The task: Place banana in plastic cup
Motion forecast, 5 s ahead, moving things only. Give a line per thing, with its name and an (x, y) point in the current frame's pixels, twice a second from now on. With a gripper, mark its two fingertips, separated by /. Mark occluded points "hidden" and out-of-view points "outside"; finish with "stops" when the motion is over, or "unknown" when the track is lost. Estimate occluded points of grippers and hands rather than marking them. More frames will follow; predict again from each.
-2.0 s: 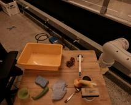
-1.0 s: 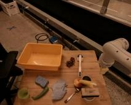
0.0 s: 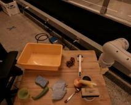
yellow banana: (88, 83) (88, 83) (88, 83) (88, 83) (88, 83) (88, 83) (88, 83) (87, 83) (88, 80) (88, 74) (79, 70)
robot's right gripper: (101, 75)/(98, 62) (97, 75)/(92, 63) (95, 78)/(90, 66) (93, 83)/(88, 71) (92, 84)/(87, 71) (89, 85)/(84, 74) (89, 87)/(84, 76) (87, 84)/(85, 80) (87, 81)/(87, 80) (89, 73)/(88, 72) (80, 69)/(80, 68)

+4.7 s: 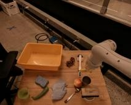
yellow banana: (88, 70) (74, 70) (67, 70) (61, 71) (57, 71) (40, 77) (25, 88) (24, 90) (21, 90) (20, 93) (19, 95)
robot's right gripper: (87, 70)/(86, 69) (73, 70)/(73, 69) (62, 71)/(62, 70) (62, 71)/(61, 70) (58, 71)/(57, 71) (42, 75)/(41, 74) (28, 85)/(27, 85) (26, 88)/(25, 87) (23, 88)/(22, 88) (21, 91)/(20, 91) (20, 93)/(19, 93)

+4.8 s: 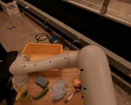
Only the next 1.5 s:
yellow banana: (20, 94) (19, 96) stops
robot's right gripper: (21, 92)/(19, 92) (20, 95)/(17, 95) (26, 96)/(12, 95) (26, 95)/(12, 94)

